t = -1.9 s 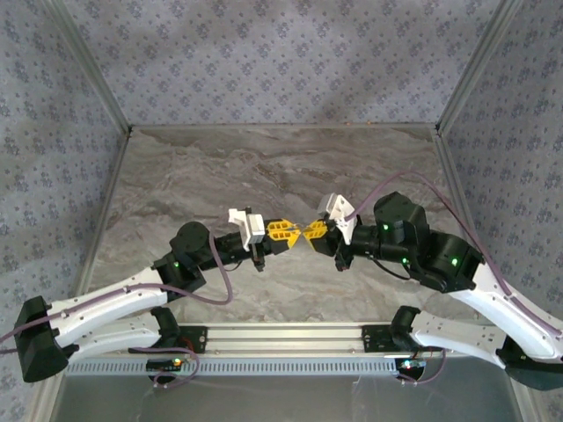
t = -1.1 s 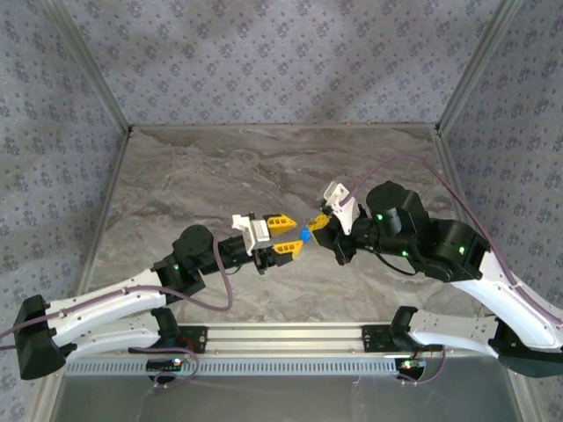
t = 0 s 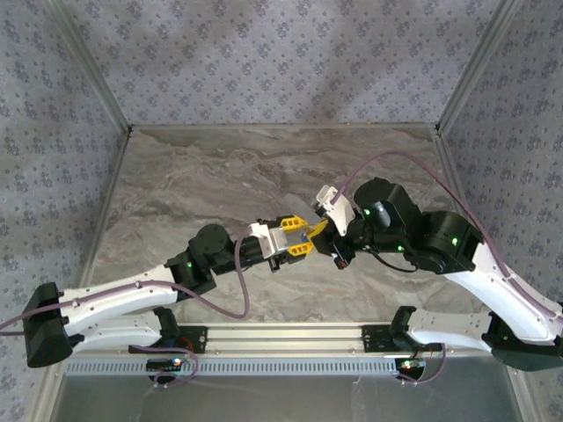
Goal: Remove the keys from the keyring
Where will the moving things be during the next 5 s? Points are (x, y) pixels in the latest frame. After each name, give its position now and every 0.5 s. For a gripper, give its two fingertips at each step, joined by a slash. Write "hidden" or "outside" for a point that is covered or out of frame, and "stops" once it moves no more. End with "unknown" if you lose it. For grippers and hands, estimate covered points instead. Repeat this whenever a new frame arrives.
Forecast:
keyring with blue tag: (305, 236) (304, 236) (304, 236) (304, 236) (304, 237) (302, 239) (301, 241) (299, 240) (297, 237) (294, 235) (289, 231)
small silver key: (311, 229) (311, 229) (311, 229) (311, 229) (311, 229) hidden hidden hidden (304, 239) (301, 237) (296, 232)
robot's left gripper: (309, 225)/(314, 241) (311, 230)/(314, 238) (312, 234)/(312, 235) (310, 229)/(313, 237) (312, 234)/(312, 234) (304, 237)/(304, 237) (304, 239)/(304, 239) (302, 238)/(302, 238) (300, 237)/(300, 237) (298, 238)/(298, 238) (294, 233)/(294, 233)
robot's right gripper: (310, 237)/(310, 237) (310, 237)/(310, 237) (309, 237)/(309, 237) (309, 239)/(309, 238) (310, 238)/(310, 238) (311, 244)/(311, 243) (311, 249)/(312, 248) (308, 248)/(308, 248) (304, 245)/(304, 245) (300, 244)/(300, 243) (295, 239)/(295, 239)

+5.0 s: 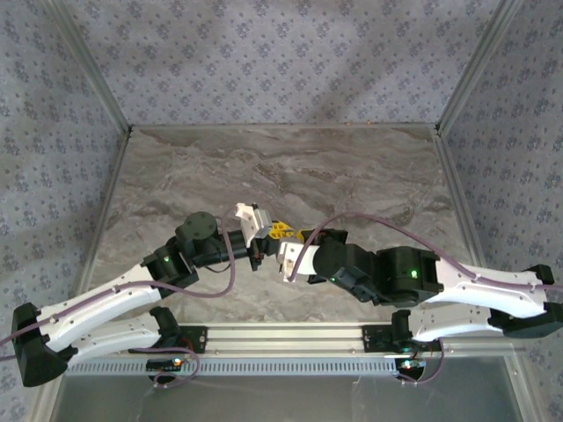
keyring with blue tag: (289, 231) (284, 228) (282, 230) hidden hidden (280, 203) (284, 195) (286, 189) (285, 195) hidden hidden
small silver key: (296, 232) (289, 229) (288, 231) (286, 236) hidden hidden hidden (295, 186) (292, 191) stops
robot's left gripper: (294, 233)/(294, 233) (291, 231)/(291, 231) (288, 233)/(288, 233) (290, 238)/(290, 238) (281, 217)/(289, 227) (259, 201)/(280, 231) (234, 176)/(254, 195) (264, 171)/(270, 183) (284, 184)/(284, 200) (290, 195)/(290, 208) (291, 196)/(291, 204)
robot's right gripper: (295, 239)/(296, 239) (287, 232)/(287, 231) (286, 235)/(286, 234) (288, 238)/(288, 238) (289, 223)/(289, 223) (297, 186)/(297, 186) (301, 182)/(301, 182) (294, 192)/(294, 192) (289, 204)/(288, 204) stops

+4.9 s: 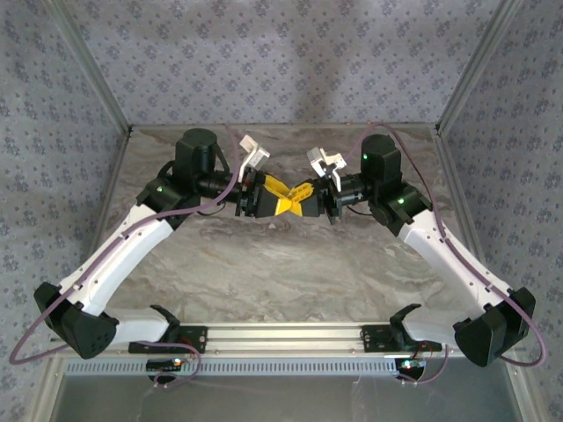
robot's left gripper: (291, 196)/(291, 204) (288, 195)/(288, 198) (280, 191)/(280, 191) (274, 183)/(275, 190) (272, 184)/(275, 196) (283, 191)/(285, 200) (284, 197)/(284, 197) (283, 193)/(283, 193) (273, 183)/(276, 190) (277, 181)/(280, 191) (281, 189)/(283, 196)

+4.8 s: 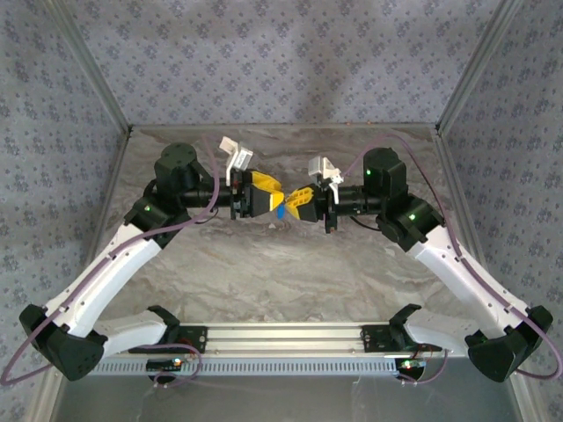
robot's left gripper: (280, 187)/(283, 196) (282, 194)/(283, 195) (278, 185)/(278, 185) (273, 180)/(276, 187) (281, 186)/(284, 195) (284, 191)/(285, 193) (281, 190)/(281, 190) (272, 180)/(275, 188) stops

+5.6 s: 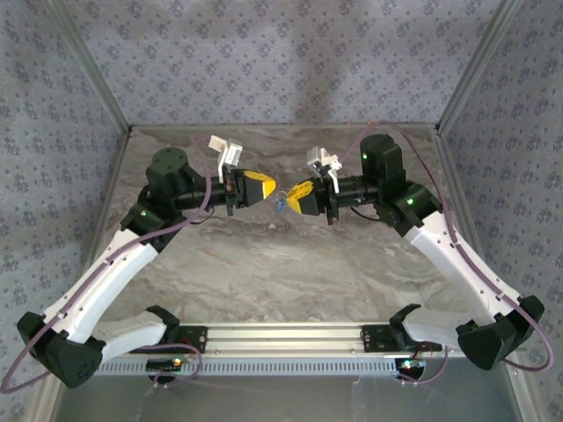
keyring with blue tag: (281, 202) (281, 203) (282, 204) (282, 204) (283, 204) (283, 204) (281, 205) (283, 200) (280, 195) (264, 208) (247, 221)
small silver key: (289, 195) (289, 195) (289, 194) (290, 195) (291, 195) (291, 195) (289, 194) (292, 199) (294, 201) (302, 209) (309, 219)
robot's left gripper: (274, 183)/(274, 184) (271, 179)/(275, 187) (278, 186)/(282, 196) (281, 191)/(282, 193) (279, 189)/(279, 189) (277, 185)/(280, 193) (280, 188)/(282, 194) (282, 190)/(282, 190) (280, 181)/(280, 181) (261, 197)/(261, 197) (240, 214)/(240, 214)
robot's right gripper: (287, 201)/(287, 200) (288, 201)/(288, 201) (287, 200)/(288, 200) (287, 200)/(288, 200) (289, 201)/(289, 200) (288, 202)/(288, 201) (287, 201)/(287, 200) (287, 201)/(287, 200) (291, 209)/(291, 209) (303, 215)/(303, 215) (307, 227)/(308, 227)

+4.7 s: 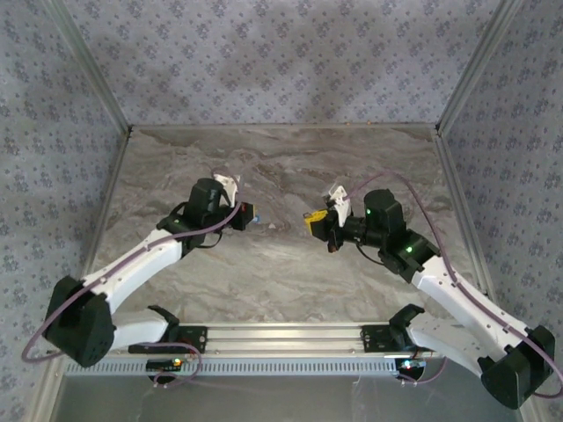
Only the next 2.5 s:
keyring with blue tag: (256, 218) (241, 223) (242, 229) stops
small silver key: (307, 215) (311, 221) (316, 217) hidden (336, 229) (336, 229)
robot's left gripper: (253, 209)/(253, 209) (231, 212)/(237, 211) (211, 201)/(226, 199) (208, 213)/(223, 211) (202, 215)/(229, 211) (158, 210)/(190, 206)
robot's right gripper: (306, 221)/(306, 221) (309, 226)/(309, 226) (316, 217)/(316, 217) (322, 214)/(323, 215) (329, 209)/(344, 211) (368, 201)/(401, 200)

